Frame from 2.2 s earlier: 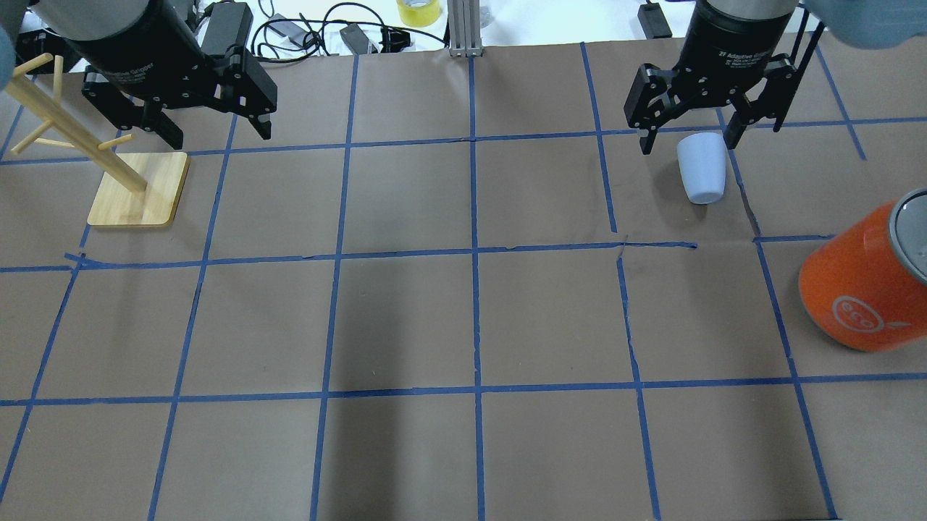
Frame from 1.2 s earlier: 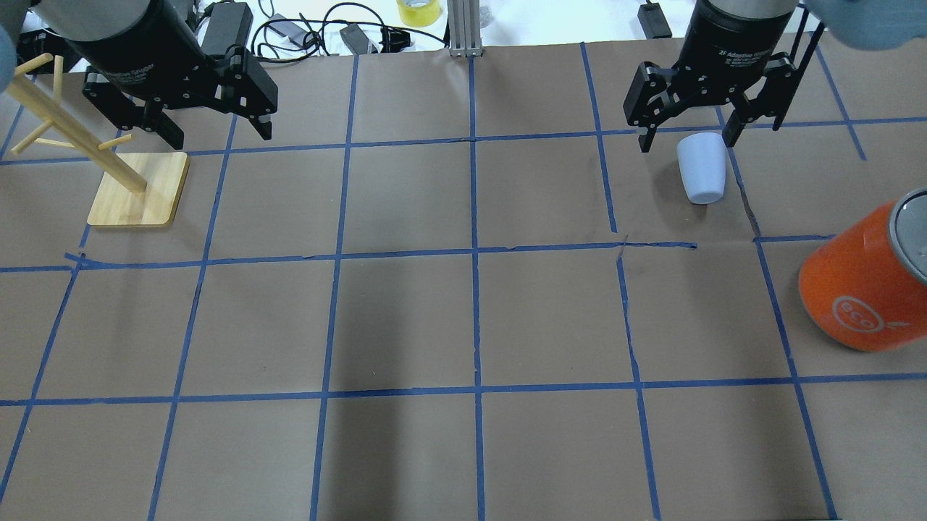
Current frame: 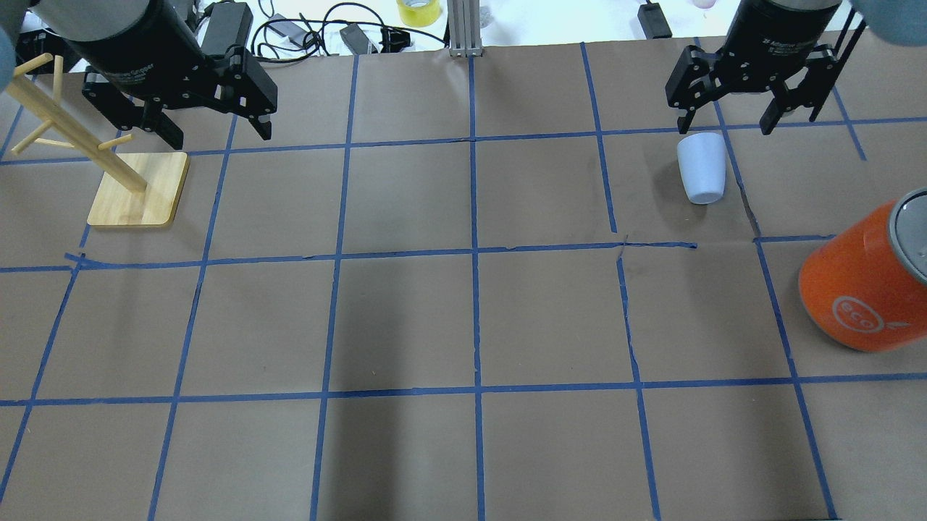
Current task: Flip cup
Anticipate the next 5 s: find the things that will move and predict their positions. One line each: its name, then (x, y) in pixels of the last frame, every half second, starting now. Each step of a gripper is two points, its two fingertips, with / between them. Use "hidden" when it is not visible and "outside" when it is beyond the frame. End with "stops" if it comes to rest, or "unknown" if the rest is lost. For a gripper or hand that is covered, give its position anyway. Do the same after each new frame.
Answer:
pale blue cup: (702, 168) (702, 168) (702, 168) (702, 168) (702, 168) (703, 167) (675, 150) (593, 137) (497, 158) (468, 177) (439, 195)
robot's right gripper: (684, 128)/(760, 129) (703, 110)/(770, 111) (692, 137)/(750, 137) (684, 157)/(738, 157) (682, 168)/(734, 169) (680, 178)/(725, 179) (675, 161)/(716, 161) (577, 149)/(612, 134) (484, 186)/(500, 153) (441, 213)/(445, 176) (427, 225)/(430, 189)

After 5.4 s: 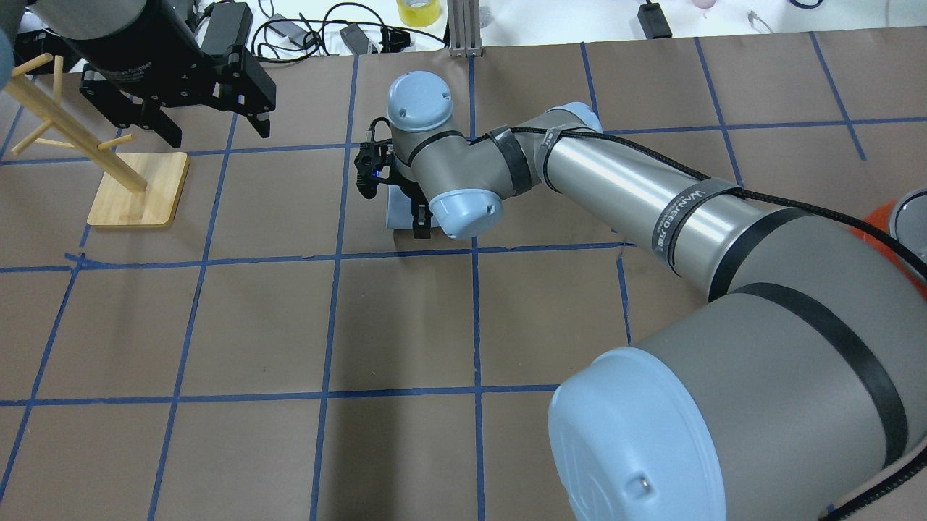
robot's left gripper: (183, 140)/(264, 130) (184, 141)/(265, 130) (181, 142)/(262, 131) (198, 157)/(274, 139) (241, 199)/(285, 165) (297, 211)/(325, 179) (329, 209)/(348, 179) (368, 205)/(387, 181) (380, 208)/(399, 186) (394, 210)/(410, 193) (404, 200)/(407, 197)
robot's right gripper: (424, 230)/(425, 194) (421, 237)/(423, 194) (425, 219)/(433, 172) (492, 187)/(531, 152) (590, 163)/(651, 143) (638, 153)/(711, 142) (662, 146)/(736, 142) (654, 145)/(726, 144) stops

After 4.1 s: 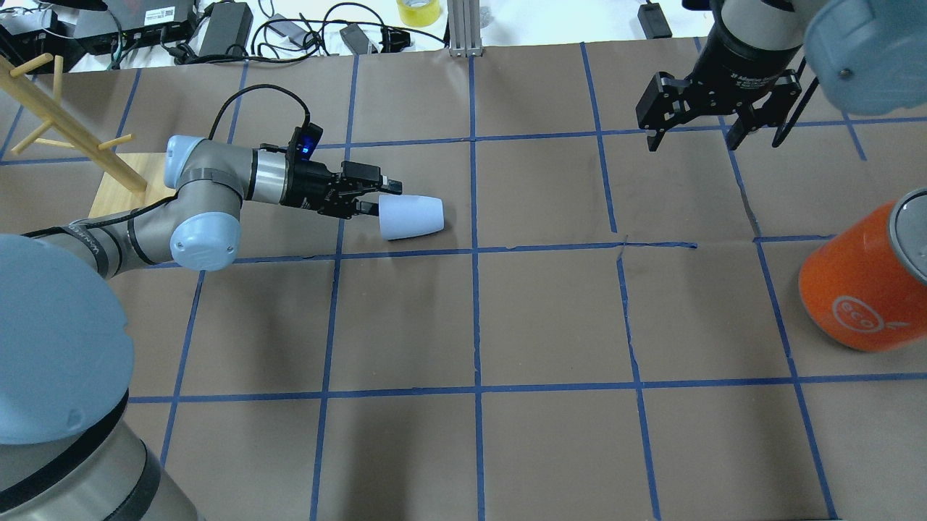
pale blue cup: (411, 217) (412, 216) (412, 213) (385, 199) (334, 182) (283, 168) (275, 169) stops
robot's left gripper: (383, 209)/(402, 188) (398, 208)/(411, 194) (404, 198)/(407, 196) (406, 177)/(408, 176) (330, 165)/(333, 164) (287, 154)/(290, 155) (287, 158)/(291, 158) (276, 156)/(299, 158) (254, 143)/(300, 147) (229, 146)/(293, 146) (201, 157)/(276, 148)

